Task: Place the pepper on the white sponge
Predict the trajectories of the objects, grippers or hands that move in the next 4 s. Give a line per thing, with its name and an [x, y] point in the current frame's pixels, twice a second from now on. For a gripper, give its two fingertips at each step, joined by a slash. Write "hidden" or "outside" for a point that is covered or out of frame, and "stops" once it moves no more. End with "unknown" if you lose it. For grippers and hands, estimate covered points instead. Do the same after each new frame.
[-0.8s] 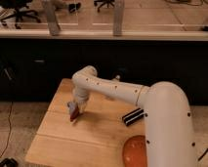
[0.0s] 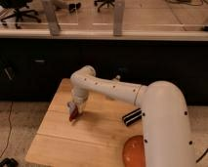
dark red pepper: [74, 113] [75, 113] [74, 112] [73, 110] [71, 109] [70, 109] [70, 109] [70, 109] [71, 108]
robot's right gripper: [78, 111]/[75, 109] [79, 112]/[75, 108] [77, 109]/[76, 109] [75, 107]/[75, 106] [74, 106]/[73, 105] [72, 106]/[72, 105] [75, 110]/[69, 104] [79, 113]/[66, 101] [80, 114]/[66, 101]

